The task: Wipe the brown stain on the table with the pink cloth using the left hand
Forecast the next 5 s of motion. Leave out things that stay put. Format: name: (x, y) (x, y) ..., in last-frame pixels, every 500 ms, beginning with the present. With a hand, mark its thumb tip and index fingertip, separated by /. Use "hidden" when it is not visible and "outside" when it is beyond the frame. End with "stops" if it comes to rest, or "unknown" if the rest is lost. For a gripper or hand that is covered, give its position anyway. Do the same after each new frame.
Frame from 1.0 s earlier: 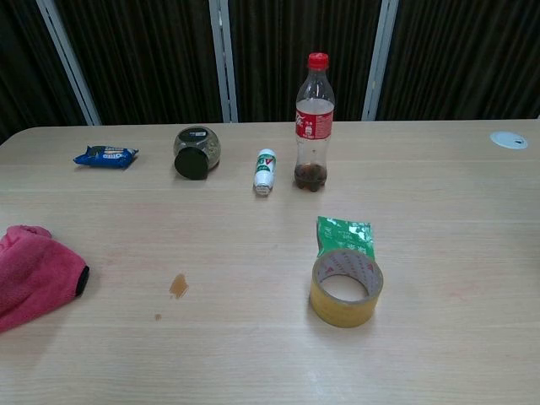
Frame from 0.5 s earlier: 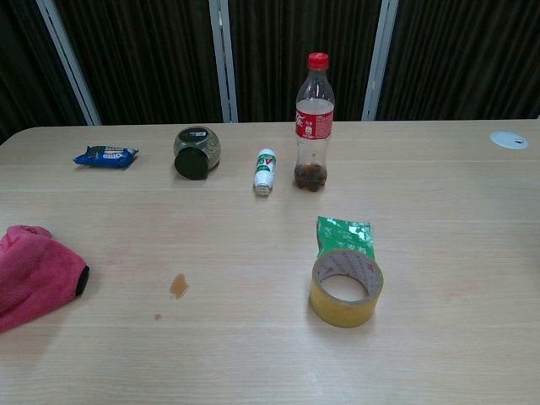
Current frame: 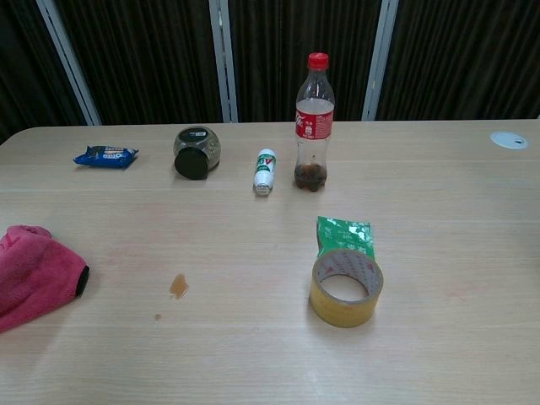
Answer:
pink cloth: (30, 277) (30, 277) (30, 277) (31, 278) (30, 284) (73, 249) (152, 215) (192, 273) (184, 302) (107, 265) (83, 253)
left robot hand: outside outside (0, 274)/(25, 209) (0, 280)/(43, 224) (0, 285)/(20, 251) (58, 234)/(71, 204) (136, 195)/(143, 163) (181, 267)/(192, 234) (171, 305)/(183, 273) (78, 258)/(87, 228) (67, 246)/(76, 218)

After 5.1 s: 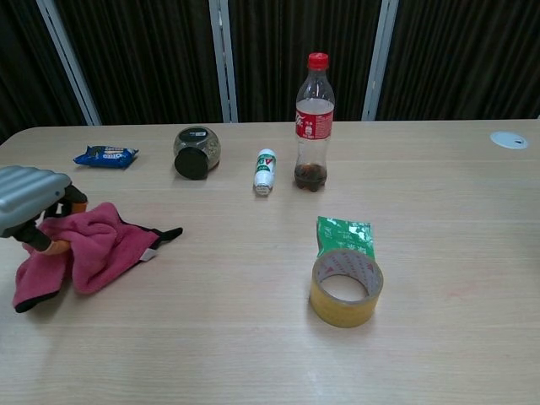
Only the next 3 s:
pink cloth: (81, 252) (158, 285) (185, 288) (140, 266) (77, 229) (67, 192) (74, 228)
left robot hand: (69, 246)/(78, 218) (168, 290)/(177, 257) (187, 293)/(195, 261) (123, 259)/(128, 230) (43, 209)/(47, 183) (30, 164)/(34, 126) (40, 183)/(53, 100)

